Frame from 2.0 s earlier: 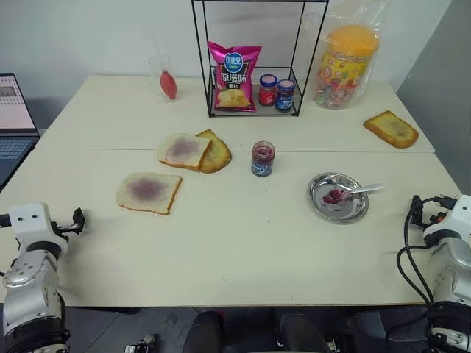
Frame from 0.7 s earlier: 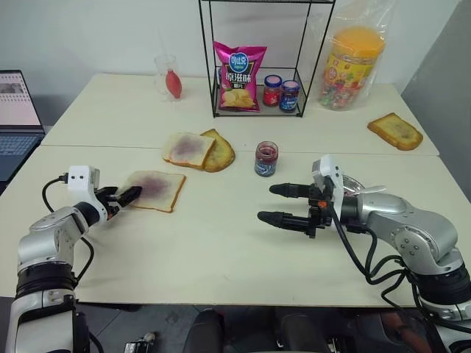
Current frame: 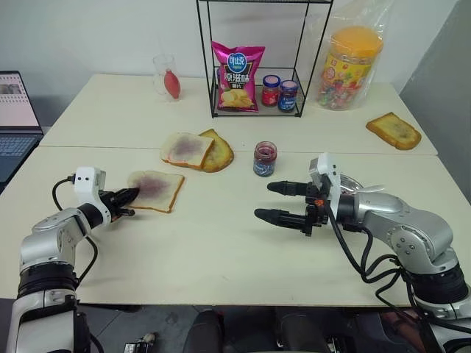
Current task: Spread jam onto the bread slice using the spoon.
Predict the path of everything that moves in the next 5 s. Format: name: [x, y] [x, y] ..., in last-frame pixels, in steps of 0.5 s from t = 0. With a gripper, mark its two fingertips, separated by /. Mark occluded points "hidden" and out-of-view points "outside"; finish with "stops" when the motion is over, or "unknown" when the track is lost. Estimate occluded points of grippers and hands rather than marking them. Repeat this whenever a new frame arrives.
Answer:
white bread slice with purple stain: [153, 191] [197, 190] [247, 227] [248, 217] [243, 219] stops
metal spoon: [353, 191] [353, 191] [353, 191] [353, 191] [353, 191] [353, 191] [353, 191] [353, 191] [355, 189] [326, 151] [294, 125]
left gripper: [139, 190]/[135, 193] [185, 175]/[182, 179] [239, 211]/[234, 204] [244, 204]/[238, 190] [226, 202]/[219, 173] [273, 208]/[270, 170] [277, 211]/[272, 174] [277, 210]/[270, 174] [279, 207]/[272, 168] [250, 189]/[235, 159] [232, 180]/[212, 156]
right gripper: [254, 212]/[267, 186] [277, 227]/[289, 201] [283, 239]/[295, 214] [284, 236]/[298, 213] [321, 210]/[341, 199] [367, 189]/[374, 192] [367, 169]/[373, 190] [364, 176]/[365, 185] [369, 174]/[370, 181] [339, 128]/[341, 135] [304, 96]/[307, 104]

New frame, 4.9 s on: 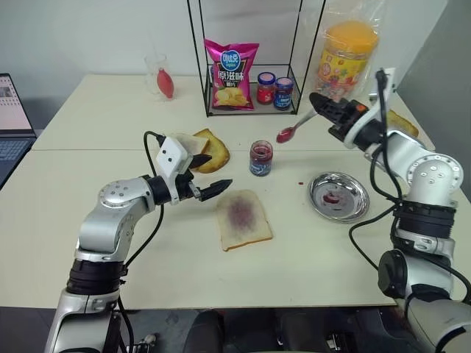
metal spoon: [299, 124] [277, 126] [269, 136] [262, 146] [262, 150] [265, 146] [269, 141] [271, 139] [270, 137] [268, 133] [267, 132]
left gripper: [233, 180]/[213, 157] [230, 177]/[208, 155] [230, 176]/[208, 154] [230, 175]/[207, 152] [231, 175]/[208, 152] [232, 175]/[209, 153] [233, 175]/[211, 152] [233, 174]/[211, 152] [233, 174]/[211, 151] [231, 174]/[209, 151] [218, 183]/[200, 154]
right gripper: [310, 96]/[313, 104] [283, 99]/[285, 106] [263, 115]/[266, 120] [257, 128]/[260, 133] [260, 134]/[263, 139] [265, 129]/[268, 134] [272, 121]/[274, 126] [275, 117]/[277, 123] [275, 115]/[277, 120] [275, 110]/[278, 116] [275, 107]/[278, 113]

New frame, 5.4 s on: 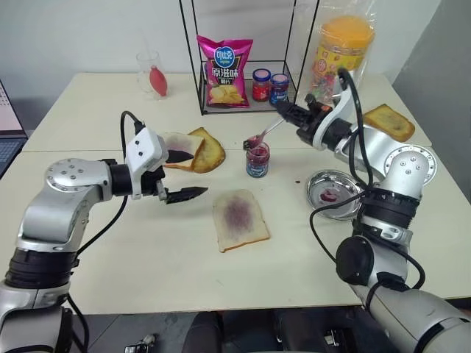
metal spoon: [266, 132] [252, 171] [246, 199] [248, 203] [249, 197] [252, 193] [252, 201] [252, 187] [258, 202] [260, 199] [259, 189]
left gripper: [208, 189]/[194, 156] [202, 222]/[191, 189] [202, 236]/[190, 203] [204, 235]/[191, 202] [205, 235]/[193, 201] [206, 233]/[194, 200] [206, 231]/[194, 198] stops
right gripper: [275, 104]/[278, 110] [250, 143]/[253, 148] [240, 172]/[242, 177] [244, 175]/[246, 180] [244, 171]/[246, 175] [248, 167]/[251, 171] [248, 175]/[250, 179] [249, 161]/[251, 166] [254, 176]/[256, 180] [256, 172]/[258, 176] [257, 162]/[259, 166]

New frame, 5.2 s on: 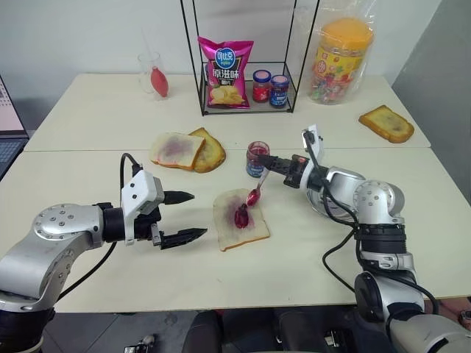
metal spoon: [259, 185] [256, 195] [254, 190] [259, 184] [269, 177] [331, 181] [355, 182] [358, 186] [357, 189] [353, 191] [353, 192]
left gripper: [208, 229]/[195, 196] [208, 229]/[195, 196] [208, 229]/[195, 196] [209, 228]/[196, 196] [210, 212]/[200, 178] [251, 213]/[247, 177] [274, 214]/[271, 179] [277, 215]/[274, 179] [276, 214]/[273, 180] [260, 207]/[255, 173] [204, 185]/[190, 157]
right gripper: [258, 157]/[260, 162] [254, 168]/[256, 172] [252, 164]/[254, 168] [256, 158]/[258, 162] [270, 147]/[273, 153] [340, 154]/[343, 161] [368, 161]/[370, 168] [371, 165]/[373, 175] [370, 164]/[378, 184] [371, 168]/[384, 181] [371, 165]/[396, 154]

